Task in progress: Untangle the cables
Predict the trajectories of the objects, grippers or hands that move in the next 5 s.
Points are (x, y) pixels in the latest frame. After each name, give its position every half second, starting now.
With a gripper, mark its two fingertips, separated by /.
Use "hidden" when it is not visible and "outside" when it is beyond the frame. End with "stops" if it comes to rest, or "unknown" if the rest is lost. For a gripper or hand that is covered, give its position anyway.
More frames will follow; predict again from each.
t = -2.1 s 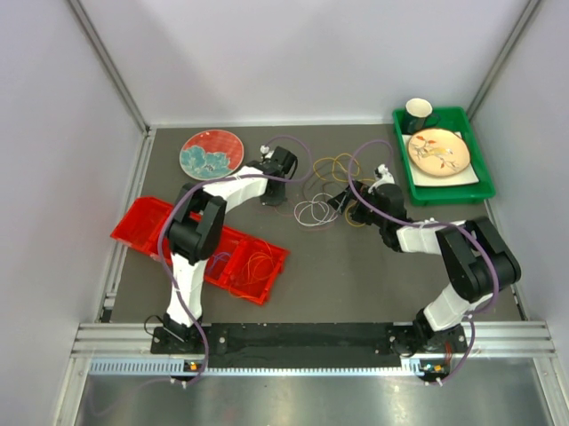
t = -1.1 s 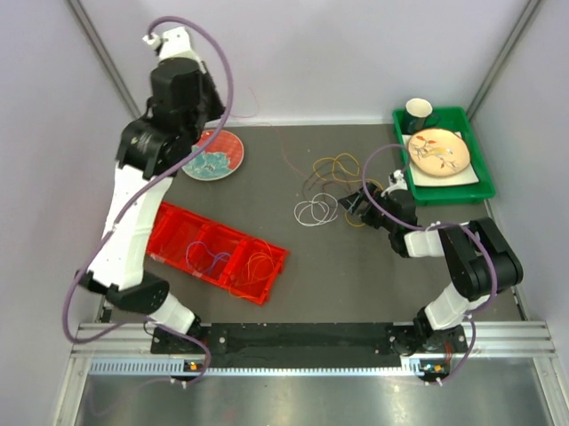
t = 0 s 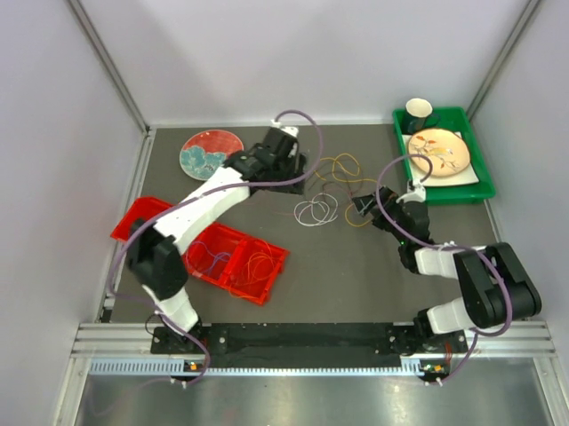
pink cable: (307, 195) (309, 194) (311, 193) (303, 177) (278, 128) (269, 126) (211, 162) (145, 200) (162, 154) (185, 151) (198, 187)
yellow cable: (346, 183) (348, 184) (350, 186) (343, 185) (319, 180) (310, 180) stops
brown cable: (326, 185) (328, 185) (330, 185) (327, 185) (313, 182) stops
robot's left gripper: (280, 186)/(303, 189) (324, 192)/(350, 194) (340, 195)/(356, 195) (347, 185)/(347, 185) (279, 72)/(279, 72) (262, 53)/(262, 53) (230, 36)/(230, 36) (79, 37)/(79, 37) (128, 57)/(128, 57) (149, 63)/(149, 63) (172, 79)/(172, 79)
robot's right gripper: (355, 198)/(372, 209) (379, 199)/(392, 215) (379, 201)/(390, 217) (377, 202)/(388, 217) (375, 203)/(385, 219) (372, 202)/(382, 217) stops

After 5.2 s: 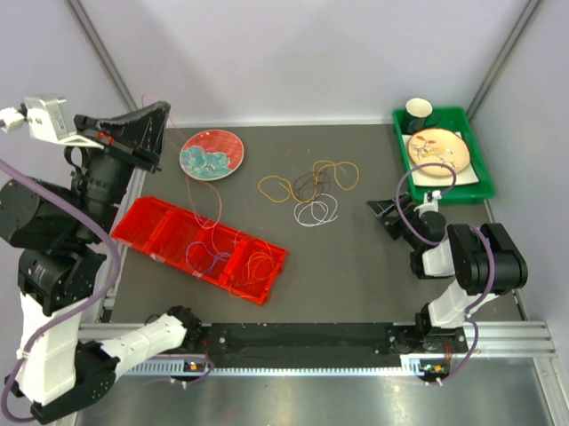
pink cable: (202, 202) (205, 220) (208, 237) (208, 247) (213, 248) (216, 250) (216, 252) stops
robot's left gripper: (167, 102)/(167, 102) (171, 136)/(171, 136) (190, 176)/(190, 176) (208, 203)/(208, 203) (217, 188)/(217, 188) (223, 180)/(223, 180) (220, 221)/(220, 221) (224, 238)/(224, 238) (220, 248)/(221, 248) (200, 242)/(227, 234) (198, 259)/(215, 253)

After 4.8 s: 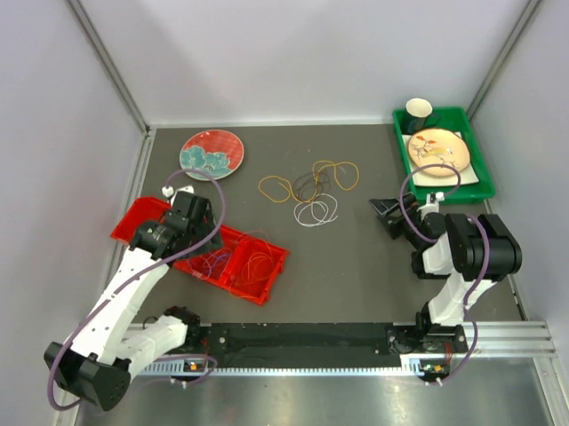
robot's left gripper: (195, 252)/(218, 244) (208, 257)/(209, 257) (221, 253)/(221, 253) (216, 222)/(229, 218) (227, 217)/(247, 215) (244, 223)/(265, 217) (250, 232)/(269, 221) (254, 215)/(275, 203) (254, 233)/(275, 222) (256, 238)/(274, 229) (255, 238)/(269, 231)
robot's right gripper: (372, 200)/(378, 215) (372, 200)/(378, 215) (373, 202)/(378, 217) (375, 200)/(378, 216) (373, 199)/(378, 215) (354, 194)/(372, 206) (354, 198)/(372, 210) stops

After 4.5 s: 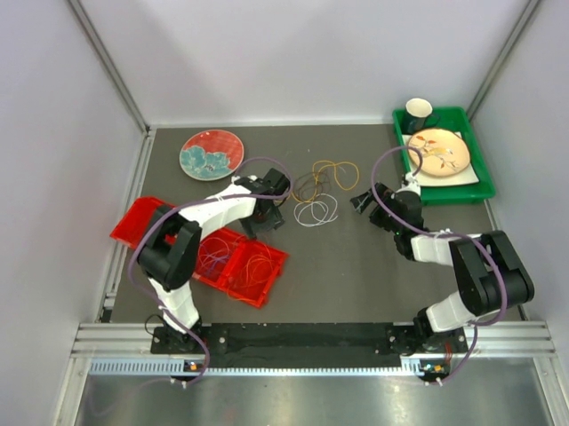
robot's left gripper: (256, 237)/(274, 229) (255, 237)/(268, 231) (250, 232)/(258, 229) (252, 229)/(252, 229) (251, 203)/(251, 203) (232, 213)/(256, 204) (243, 226)/(264, 219) (247, 229)/(265, 221) (251, 232)/(259, 228) (250, 196)/(273, 192) (232, 227)/(253, 232)

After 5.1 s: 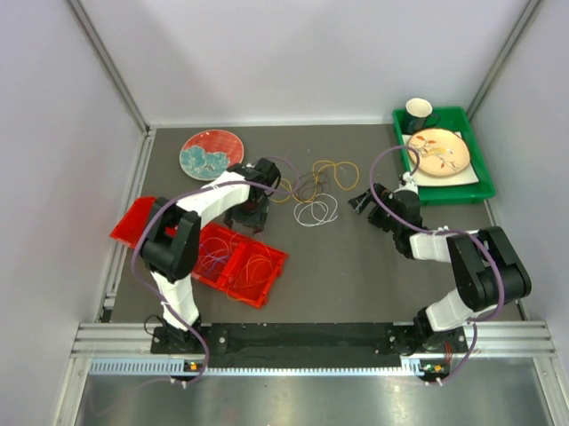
pink cable: (219, 251) (219, 251) (214, 249) (209, 255) (208, 257) (208, 253) (208, 254) (209, 254) (212, 255) (234, 243) (231, 241)
red compartment bin: (199, 252) (199, 252) (199, 252) (199, 252) (199, 252) (199, 252) (199, 252) (200, 252) (202, 254) (230, 239) (227, 238)
robot's left gripper: (232, 229)/(252, 234) (243, 231)/(244, 231) (239, 218)/(239, 218) (211, 235)/(211, 235) (193, 262)/(210, 260) (194, 227)/(224, 221) (225, 252)/(247, 250) (233, 254)/(250, 255) (244, 252)/(247, 253) (268, 243)/(273, 247) (255, 241)/(264, 249)

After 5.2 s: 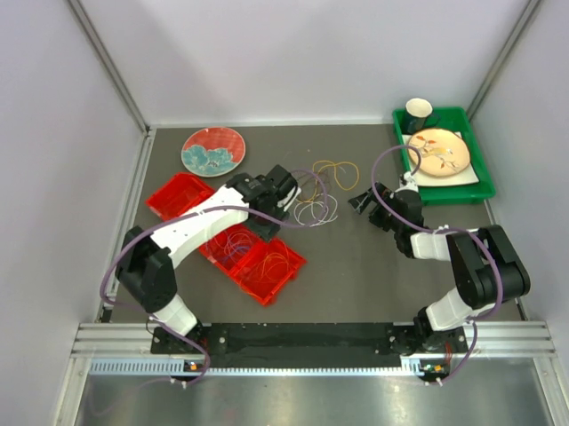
yellow cable: (309, 180) (309, 180) (309, 180) (309, 180) (311, 181) (313, 187) (308, 194) stops
brown cable: (311, 185) hidden hidden hidden hidden hidden hidden hidden hidden hidden (206, 217)
robot's left gripper: (252, 230)/(266, 241) (274, 188)/(298, 200) (305, 182)/(330, 196) (314, 184)/(330, 197) (317, 177)/(317, 177) (304, 103)/(304, 103) (292, 121)/(292, 121) (233, 136)/(233, 136) (183, 166)/(183, 166) (188, 192)/(188, 192) (199, 211)/(199, 211)

